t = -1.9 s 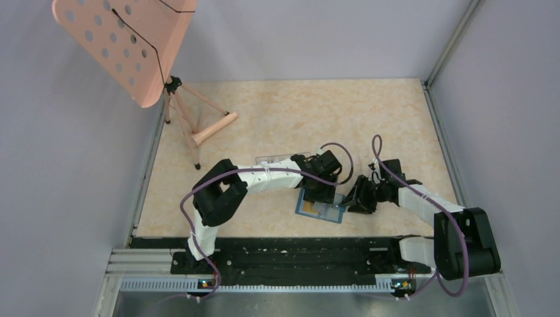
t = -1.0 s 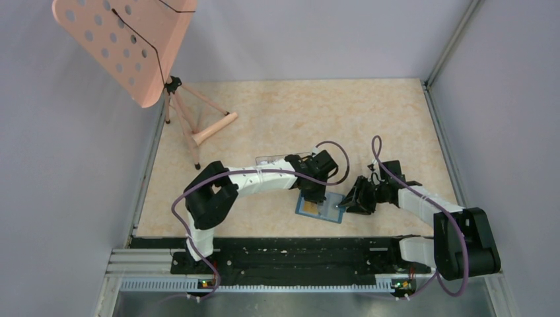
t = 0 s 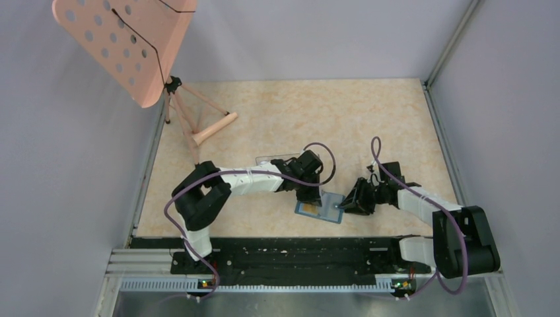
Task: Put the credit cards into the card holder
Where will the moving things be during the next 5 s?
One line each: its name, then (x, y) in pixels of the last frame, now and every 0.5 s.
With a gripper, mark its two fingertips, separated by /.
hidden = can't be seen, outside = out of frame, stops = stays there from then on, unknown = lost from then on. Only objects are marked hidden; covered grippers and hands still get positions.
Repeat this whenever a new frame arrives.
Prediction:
robot's left gripper: (321, 205)/(321, 205) (323, 205)/(323, 205) (324, 205)/(324, 205) (320, 207)/(326, 206) (316, 204)/(331, 205) (319, 205)/(332, 207) (319, 206)/(336, 211) (315, 203)/(336, 209) (308, 198)/(328, 203) (322, 207)/(334, 210) (310, 202)/(325, 204)

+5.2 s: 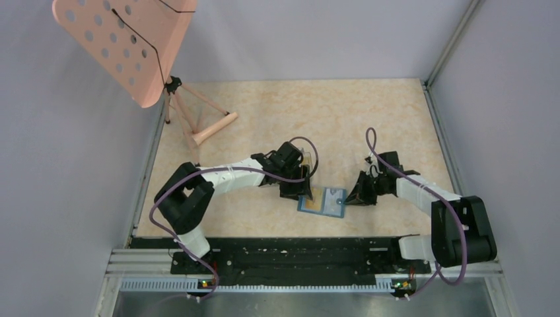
robot's left gripper: (299, 199)/(312, 198) (307, 196)/(316, 196) (304, 196)/(314, 197) (310, 199)/(315, 199) (309, 198)/(318, 198) (302, 197)/(312, 198) (301, 197)/(312, 199) (306, 197)/(316, 198) (305, 199)/(316, 200) (309, 200)/(319, 201) (311, 200)/(320, 201)
robot's right gripper: (345, 203)/(345, 203) (345, 205)/(346, 205) (345, 205)/(345, 205) (345, 205)/(345, 205) (344, 205)/(344, 205) (344, 205)/(344, 205) (344, 199)/(351, 202) (331, 191)/(331, 191) (324, 201)/(324, 201) stops

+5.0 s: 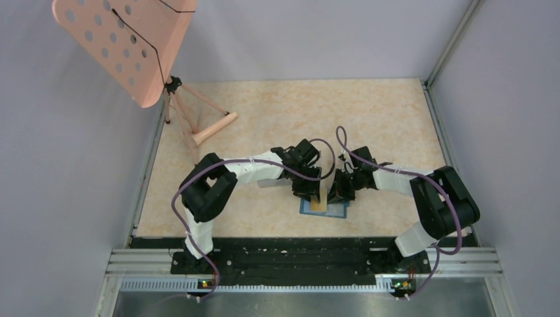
blue card holder: (324, 203) (324, 203) (322, 202) (320, 201) (312, 202) (308, 202) stops
robot's left gripper: (311, 200)/(320, 201) (313, 198)/(321, 198) (328, 193)/(335, 194) (329, 193)/(335, 193) (323, 200)/(331, 201) (319, 193)/(331, 194) (285, 176)/(296, 172) (270, 169)/(280, 165) (253, 173)/(260, 170) (264, 168)/(264, 168) (265, 174)/(265, 174)
robot's right gripper: (325, 202)/(325, 202) (325, 202)/(325, 202) (324, 202)/(324, 202) (328, 201)/(328, 201) (335, 198)/(335, 198) (339, 200)/(339, 200) (330, 186)/(330, 186) (306, 158)/(307, 158) (281, 172)/(288, 173) (278, 171)/(285, 172) (276, 171)/(283, 172)

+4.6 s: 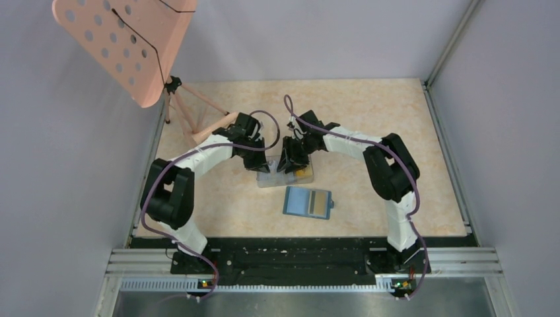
blue card holder: (308, 202) (308, 202) (308, 202) (308, 202) (308, 202) (308, 202) (308, 202) (312, 202) (317, 201) (329, 201) (329, 201)
gold credit card: (318, 204) (318, 204) (318, 204) (318, 204) (318, 204) (318, 204) (318, 204) (322, 203) (328, 202) (340, 201) (340, 201)
silver credit card: (274, 168) (274, 168) (274, 168) (274, 168) (274, 167) (274, 165) (278, 154) (298, 167) (324, 188) (330, 196) (332, 197)
robot's left gripper: (268, 171)/(268, 171) (265, 175)/(265, 175) (268, 175)/(268, 175) (267, 175)/(267, 175) (267, 175)/(267, 175) (268, 176)/(268, 176) (265, 169)/(269, 168) (281, 204)/(284, 204) (292, 206)/(295, 206) (304, 205)/(307, 206) (304, 205)/(307, 206)
robot's right gripper: (278, 171)/(285, 173) (276, 171)/(282, 173) (280, 172)/(280, 172) (280, 172)/(280, 172) (277, 170)/(278, 170) (273, 169)/(274, 170) (278, 161)/(278, 161) (313, 168)/(313, 168) (329, 189)/(329, 189) (334, 196)/(334, 197) (335, 197)/(335, 197)

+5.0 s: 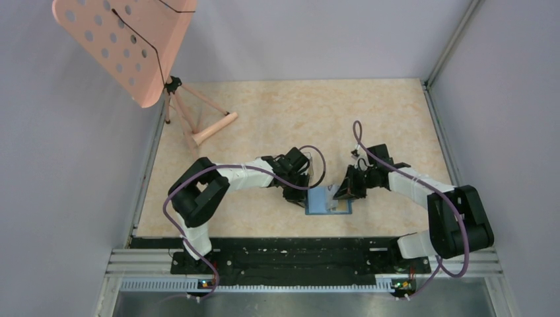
robot's right gripper: (334, 197)/(334, 197) (333, 204)/(333, 204) (334, 196)/(334, 196) (335, 192)/(336, 192) (337, 186)/(337, 186) (335, 187)/(335, 187) (333, 197)/(333, 197) (334, 198)/(334, 198) (330, 199)/(330, 199) (324, 204)/(326, 204) (323, 197)/(333, 198)

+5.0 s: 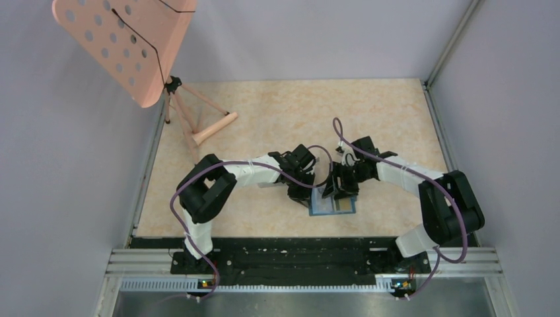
blue card holder: (333, 201) (332, 201) (334, 201) (333, 201) (333, 201) (333, 201) (334, 200) (334, 198) (319, 200) (314, 203) (313, 203)
gold credit card: (343, 201) (343, 200) (345, 199) (344, 199) (344, 199) (345, 199) (345, 199) (344, 197) (326, 200) hidden hidden
silver credit card: (323, 201) (322, 201) (324, 201) (323, 201) (323, 201) (324, 201) (324, 201) (324, 199) (309, 200) hidden hidden
clear plastic box: (284, 170) (284, 170) (284, 169) (280, 162) (274, 151) stops
robot's left gripper: (309, 205)/(310, 206) (308, 205)/(311, 205) (303, 199)/(315, 198) (306, 189)/(318, 186) (300, 175)/(312, 171) (304, 193)/(316, 189) (312, 197)/(321, 194) (320, 196)/(320, 196) (303, 196)/(303, 196) (312, 196)/(320, 195) (319, 205)/(324, 204)
robot's right gripper: (323, 197)/(334, 198) (321, 197)/(326, 198) (335, 190)/(335, 190) (345, 198)/(345, 198) (344, 199)/(344, 199) (343, 200)/(343, 200) (341, 201)/(341, 201) (341, 201)/(341, 201) (344, 199)/(344, 199) (333, 202)/(333, 202) (332, 196)/(332, 196)

